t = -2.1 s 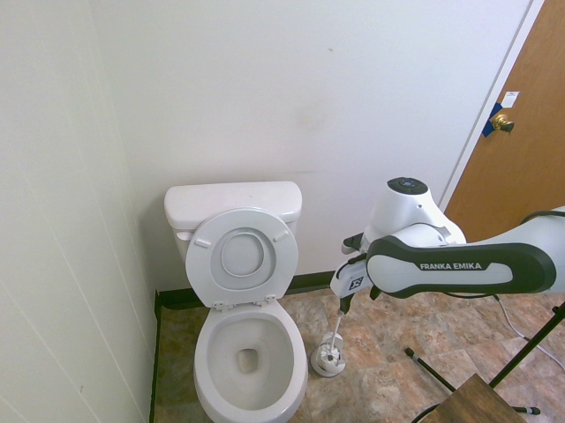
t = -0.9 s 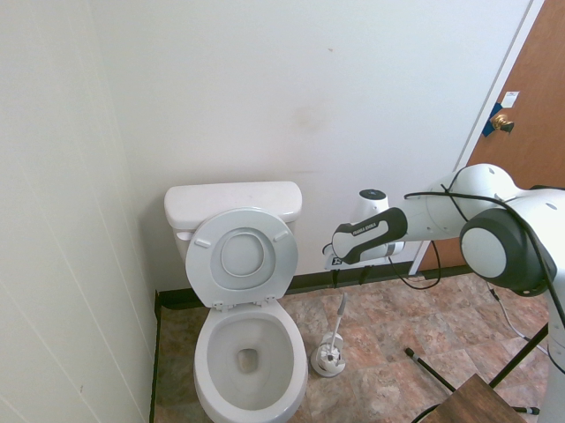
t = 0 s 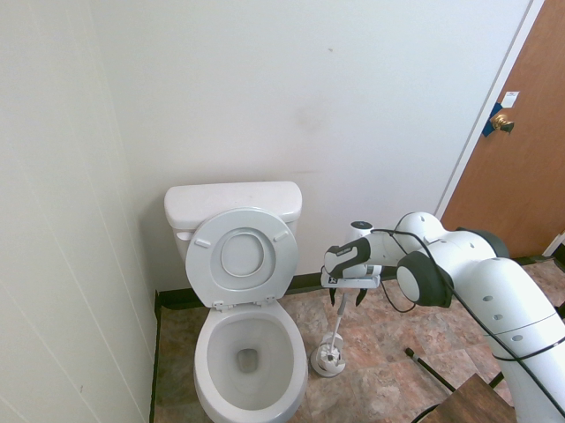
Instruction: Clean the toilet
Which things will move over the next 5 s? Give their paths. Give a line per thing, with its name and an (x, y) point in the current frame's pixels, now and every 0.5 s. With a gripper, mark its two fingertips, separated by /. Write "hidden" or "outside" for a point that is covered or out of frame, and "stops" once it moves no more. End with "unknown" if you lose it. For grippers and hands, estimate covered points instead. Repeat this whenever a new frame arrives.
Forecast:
white toilet brush: (335, 336) (335, 336) (334, 335) (334, 334) (335, 334) (338, 337) (340, 340) (348, 336) (363, 322) (360, 311) (319, 310)
robot gripper: (333, 307)/(357, 306) (330, 308)/(353, 308) (332, 307)/(348, 307) (336, 306)/(344, 305) (337, 304)/(344, 303) (341, 314)/(348, 312) (346, 323)/(352, 322) (356, 320)/(362, 319) (372, 304)/(378, 303) (371, 291)/(378, 289) (330, 288)/(337, 286)

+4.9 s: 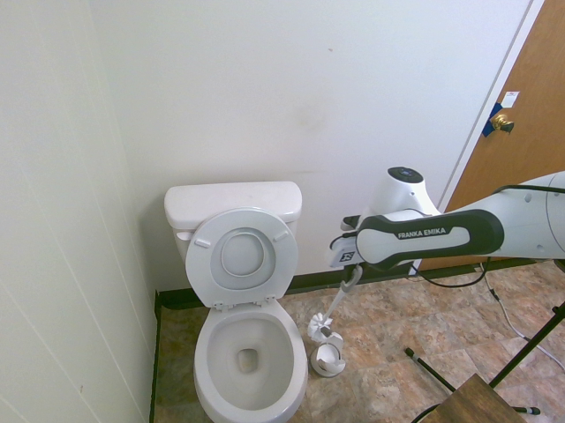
white toilet brush: (332, 308) (285, 317) (255, 325) (238, 330) (229, 336) (220, 342) (213, 351) (237, 360) (262, 347) (261, 332) (248, 324)
robot gripper: (344, 285)/(351, 283) (291, 298)/(298, 296) (252, 307)/(259, 305) (228, 314)/(235, 311) (215, 320)/(222, 316) (203, 327)/(209, 323) (196, 340)/(202, 336) (227, 348)/(234, 344) (260, 341)/(268, 338) (261, 329)/(270, 325) (246, 315)/(254, 312)

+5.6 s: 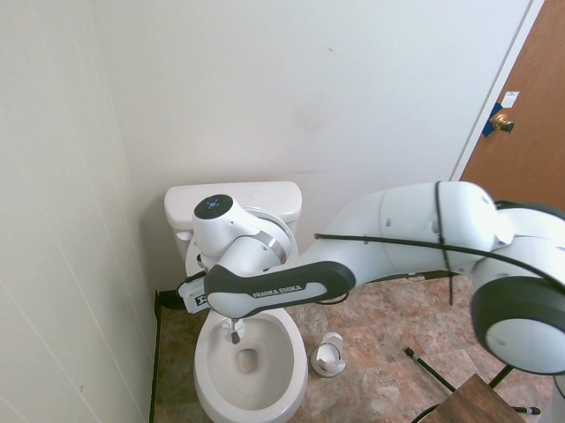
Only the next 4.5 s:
white toilet brush: (231, 314) (291, 295) (344, 300) (352, 325) (343, 332) (337, 337) (334, 338) (334, 337) stops
robot gripper: (227, 300)/(234, 297) (291, 282)/(298, 280) (350, 283)/(357, 282) (358, 312)/(366, 312) (346, 317)/(353, 317) (338, 316)/(345, 317) (335, 314)/(342, 314) (336, 312)/(343, 312) stops

